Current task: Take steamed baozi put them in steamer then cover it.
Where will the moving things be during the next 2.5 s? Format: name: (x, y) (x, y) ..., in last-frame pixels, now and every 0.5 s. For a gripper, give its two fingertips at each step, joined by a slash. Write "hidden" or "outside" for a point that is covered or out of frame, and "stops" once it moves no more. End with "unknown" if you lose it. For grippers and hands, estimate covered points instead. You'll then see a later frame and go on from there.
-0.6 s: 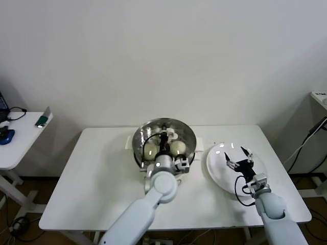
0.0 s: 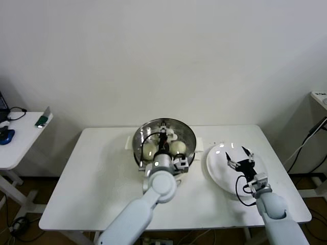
robot's left gripper: (163, 121)/(164, 126) (164, 118)/(164, 132) (159, 119)/(161, 134) (142, 122)/(148, 137) (97, 138)/(114, 150) (84, 154)/(107, 158)
robot's right gripper: (243, 148)/(226, 153) (246, 147)/(229, 151) (250, 146)/(233, 150) (254, 144)/(236, 148) (252, 146)/(234, 150) (250, 147)/(232, 151)

